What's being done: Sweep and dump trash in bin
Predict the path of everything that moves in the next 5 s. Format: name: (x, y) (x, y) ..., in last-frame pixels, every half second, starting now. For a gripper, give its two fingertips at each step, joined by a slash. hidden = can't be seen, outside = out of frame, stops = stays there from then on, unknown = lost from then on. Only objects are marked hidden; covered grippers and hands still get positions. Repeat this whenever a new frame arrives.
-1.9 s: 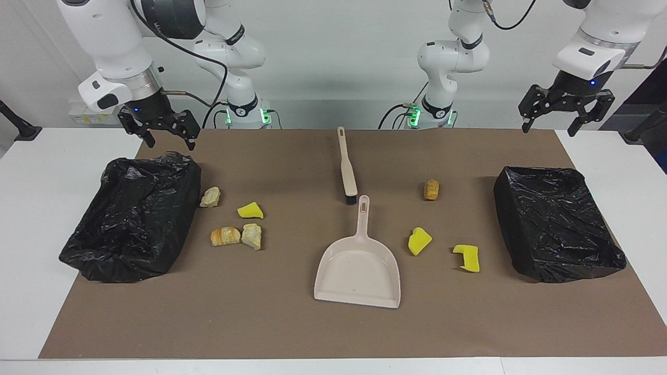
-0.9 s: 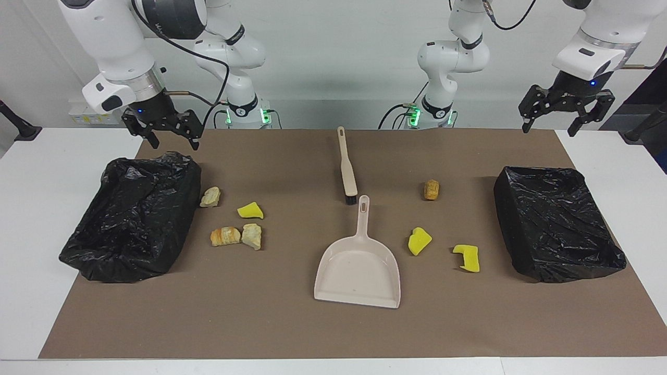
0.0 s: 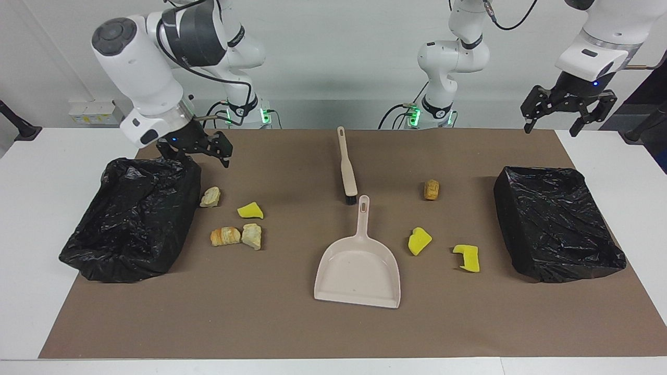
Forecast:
beige dustpan: (357, 267) (357, 267) (357, 267) (357, 267) (357, 267) (357, 267) (357, 265) (346, 266) (326, 274) (311, 268) (319, 244)
beige hand brush: (347, 169) (347, 169) (347, 169) (347, 169) (347, 169) hidden hidden hidden (349, 168) (370, 169) (441, 190)
robot's left gripper: (529, 131)/(571, 133) (523, 130)/(565, 134) (505, 132)/(547, 137) (458, 139)/(496, 146) (402, 142)/(434, 147) (371, 135)/(399, 138) (348, 138)/(373, 139) (332, 147)/(355, 147) (343, 145)/(350, 145) (360, 141)/(368, 141) (429, 157)/(437, 156)
robot's right gripper: (206, 180)/(240, 178) (243, 199)/(276, 197) (266, 208)/(298, 208) (303, 220)/(334, 222) (335, 227)/(365, 230) (341, 217)/(369, 219) (346, 217)/(365, 219) (349, 219)/(360, 220) (329, 223)/(340, 224) (294, 215)/(305, 214) (285, 201)/(295, 195)

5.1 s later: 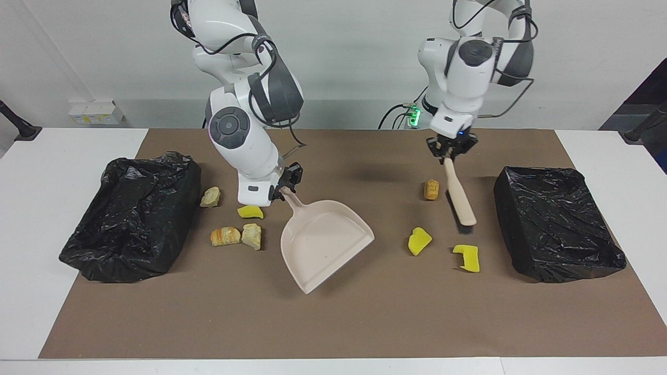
beige dustpan: (322, 239) (321, 220) (318, 204) stops
beige hand brush: (459, 195) (484, 219) (486, 249) (470, 249) (419, 222) (426, 201) (450, 180) (449, 173) (427, 199) (392, 204) (370, 197)
yellow sponge chunk: (419, 241) (419, 241) (419, 241) (419, 241) (380, 217) (369, 210) (369, 210) (369, 210) (369, 210) (352, 207) (333, 204)
L-shaped yellow sponge piece: (468, 257) (468, 257) (467, 257) (454, 256) (400, 233) (385, 226) (385, 226) (385, 226) (385, 226) (368, 227) (349, 223)
golden brown bread roll: (431, 190) (431, 190) (431, 190) (431, 190) (431, 190) (431, 190) (431, 190) (431, 190) (411, 207) (377, 210) (356, 207)
robot's left gripper: (443, 163)/(451, 162) (480, 190)/(488, 189) (469, 216)/(477, 215) (430, 209)/(438, 210) (401, 185)/(408, 186) (422, 169)/(429, 167) (431, 149)/(438, 146) (411, 151)/(417, 148) (398, 178)/(404, 175) (381, 177)/(388, 177) (354, 164)/(361, 165)
robot's right gripper: (283, 198)/(292, 192) (287, 186)/(292, 177) (277, 193)/(280, 185) stops

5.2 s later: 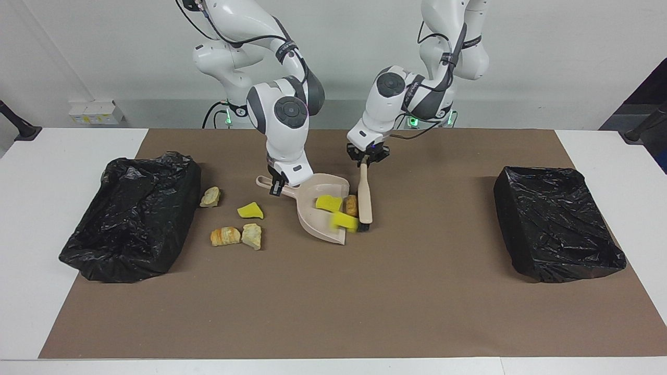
beige dustpan: (318, 205) (318, 205) (318, 204) (316, 202) (313, 198) (314, 197) (312, 197) (311, 198) (312, 199) (301, 196) (249, 193)
beige hand brush: (365, 195) (353, 189) (355, 189) (368, 194) (383, 202) (368, 197) (344, 186) (342, 176) (364, 170) (364, 162) (351, 152)
yellow sponge chunk: (328, 203) (322, 194) (316, 190) (313, 188) (307, 185) (308, 185) (307, 185) (306, 186) (309, 186) (298, 183) (248, 179)
L-shaped yellow sponge piece: (344, 221) (312, 209) (311, 208) (309, 207) (305, 204) (307, 204) (304, 203) (301, 204) (304, 205) (292, 202) (235, 198)
golden brown bread roll: (351, 206) (341, 205) (342, 205) (352, 207) (354, 207) (347, 206) (328, 205) (318, 204) (323, 205) (312, 202) (257, 200)
robot's left gripper: (349, 162)/(356, 163) (344, 158)/(351, 159) (356, 161)/(363, 162) (369, 165)/(376, 164) (373, 173)/(380, 173) (348, 161)/(355, 162) (329, 151)/(336, 152) (341, 147)/(348, 148) (354, 139)/(361, 138) (340, 126)/(346, 125) (333, 124)/(339, 124)
robot's right gripper: (277, 194)/(280, 185) (277, 194)/(280, 185) (277, 196)/(279, 187) (273, 200)/(275, 191) (271, 196)/(272, 187) (274, 194)/(274, 185) (269, 195)/(270, 186) (268, 197)/(269, 188) (267, 197)/(268, 188) (222, 190)/(225, 180) (173, 185)/(178, 176)

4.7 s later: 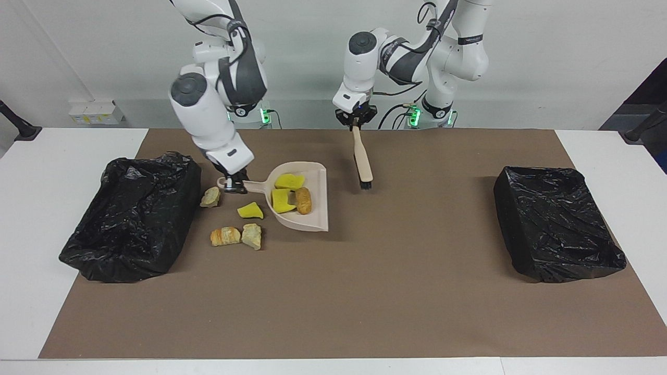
beige dustpan: (293, 195) (207, 192) (147, 183) (105, 175) (92, 171) (71, 157) (104, 163) (157, 169) (221, 191) (251, 206) (283, 222)
beige hand brush: (362, 156) (341, 147) stops
yellow sponge chunk: (290, 181) (208, 177) (152, 167) (116, 161) (113, 162) (122, 173) hidden (122, 175) stops
L-shaped yellow sponge piece: (282, 200) (190, 196) (129, 184) (92, 175) (95, 175) (123, 186) hidden (127, 187) stops
golden brown bread roll: (303, 200) (214, 200) (154, 190) (119, 183) (127, 187) (163, 194) (168, 194) hidden (168, 194) stops
robot's left gripper: (334, 123)/(341, 122) (332, 126)/(338, 126) (331, 130)/(343, 129) (354, 149)/(382, 149) (418, 156)/(451, 157) (486, 145)/(526, 148) (511, 113)/(553, 117) stops
robot's right gripper: (197, 187)/(201, 177) (141, 179)/(148, 169) (81, 163)/(89, 154) (25, 144)/(34, 135) (32, 145)/(38, 135) (4, 124)/(11, 114) (43, 137)/(49, 127) (107, 149)/(112, 140) (176, 162)/(184, 153) (227, 169)/(237, 164) (275, 182)/(285, 179)

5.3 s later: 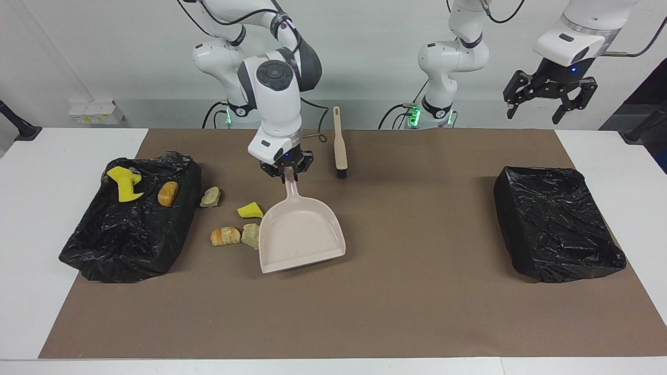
beige dustpan: (300, 230) (331, 239) (342, 248) (343, 248) (343, 248) (343, 248) (343, 248) (343, 248) (343, 249) (348, 251) (358, 250)
beige hand brush: (340, 146) (340, 146) hidden hidden (340, 146) (340, 146) (340, 146) (340, 146) (340, 146) (333, 148) (321, 151)
robot's left gripper: (512, 116)/(554, 120) (511, 118)/(554, 123) (493, 139)/(535, 144) (437, 180)/(476, 187) (381, 200)/(415, 207) (344, 199)/(374, 205) (337, 202)/(364, 207) (334, 205)/(356, 209) (340, 209)/(354, 212) (354, 216)/(364, 218) (381, 212)/(390, 217)
robot's right gripper: (294, 183)/(304, 182) (327, 196)/(337, 195) (330, 204)/(355, 204) (314, 165)/(344, 165) (306, 140)/(334, 140) (313, 128)/(340, 128) (321, 127)/(345, 127) (328, 131)/(348, 132) (335, 134)/(341, 134) (334, 134)/(341, 135) (320, 132)/(327, 133)

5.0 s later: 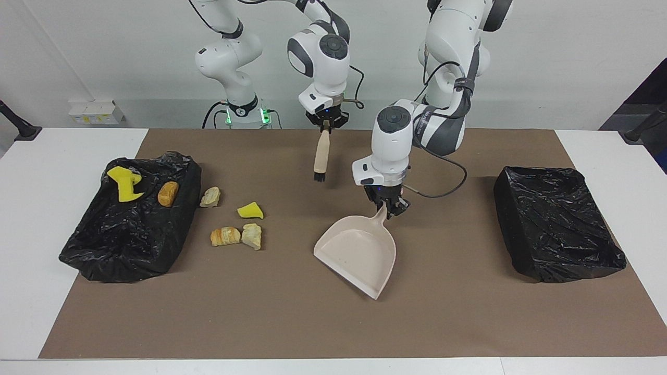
beige dustpan: (359, 250) (354, 238) (349, 222) (348, 216) (349, 213) stops
beige hand brush: (322, 151) (290, 177) (247, 211) (224, 219) (213, 224) (226, 224) (270, 214) (331, 197) (273, 210) (232, 201) (230, 201)
yellow sponge wedge: (250, 210) (250, 210) (250, 210) (250, 210) (250, 210) (250, 210) (262, 205) (281, 197) stops
striped bread piece: (225, 236) (225, 236) (225, 236) (226, 236) (228, 235) (240, 235) (285, 225) (349, 208) stops
pale bread chunk: (251, 235) (251, 235) (251, 235) (251, 235) (251, 235) (258, 235) (301, 224) (367, 205) stops
robot's left gripper: (380, 212)/(389, 217) (387, 211)/(393, 218) (381, 199)/(386, 206) (382, 194)/(386, 202) stops
robot's right gripper: (322, 132)/(329, 133) (296, 155)/(304, 156) (251, 184)/(259, 185) (206, 194)/(214, 194) (211, 199)/(219, 199) (246, 200)/(254, 200) (296, 189)/(304, 188) (321, 175)/(328, 173) (264, 186)/(272, 186) (230, 173)/(238, 174) (210, 158)/(218, 160)

